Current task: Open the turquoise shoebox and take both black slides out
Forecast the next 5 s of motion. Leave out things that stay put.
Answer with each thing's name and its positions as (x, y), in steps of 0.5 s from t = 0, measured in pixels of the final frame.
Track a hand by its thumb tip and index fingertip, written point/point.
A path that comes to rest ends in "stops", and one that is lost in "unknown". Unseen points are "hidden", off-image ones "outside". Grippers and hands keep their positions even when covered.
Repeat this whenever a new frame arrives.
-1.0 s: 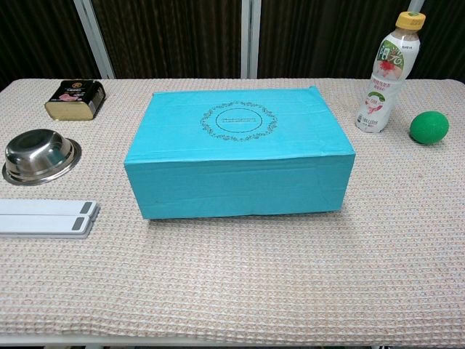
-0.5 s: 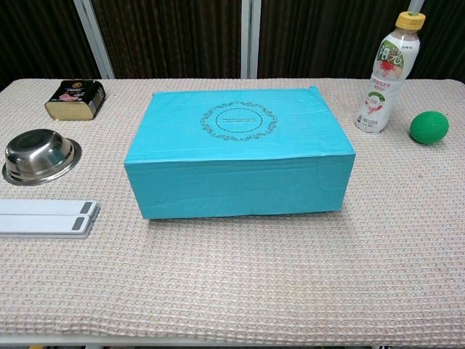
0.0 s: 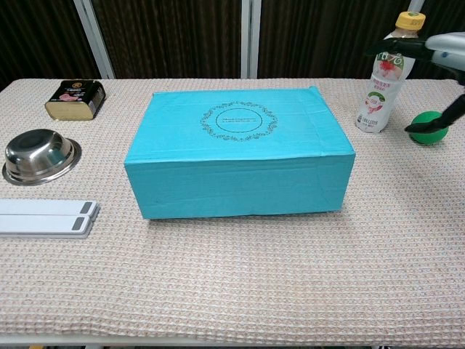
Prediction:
turquoise shoebox: (239, 153) (239, 153) (223, 148) (220, 126) (216, 116) (218, 120) (222, 142) stops
black slide sandal: hidden hidden hidden (223, 155) (221, 153) (221, 151) (220, 149) (221, 151) (219, 150) (211, 132) (248, 74)
five-fingered robot hand: (405, 129)/(366, 52) (347, 138)/(302, 71) (337, 126)/(298, 65) (322, 100)/(304, 59) (296, 59)/(320, 44) (275, 44)/(309, 29) outside (276, 134)/(219, 57) (251, 157)/(187, 104) (235, 122)/(193, 106) (277, 56)/(241, 33)

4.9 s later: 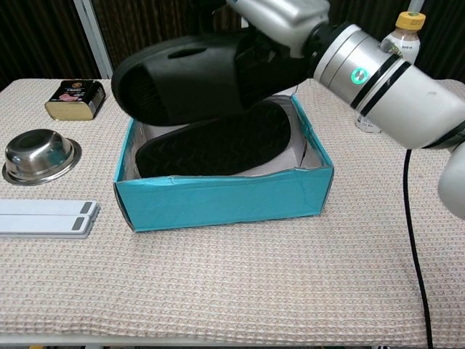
black slide sandal: (214, 75) (381, 68) (414, 142) (412, 153) (395, 179) stops
black slide sandal: (215, 142) (215, 142) (217, 144) (217, 144) (217, 144) (217, 144) (215, 146) (211, 136) (267, 53) (359, 68) (367, 81)
five-fingered robot hand: (243, 55)/(206, 35) (413, 58)/(381, 25) (432, 131)/(388, 111) (424, 135)/(365, 68) (387, 107)/(320, 25) (267, 155)/(197, 90) (236, 159)/(188, 121) (217, 152)/(183, 125) (283, 70)/(255, 27) (364, 81)/(339, 33) outside

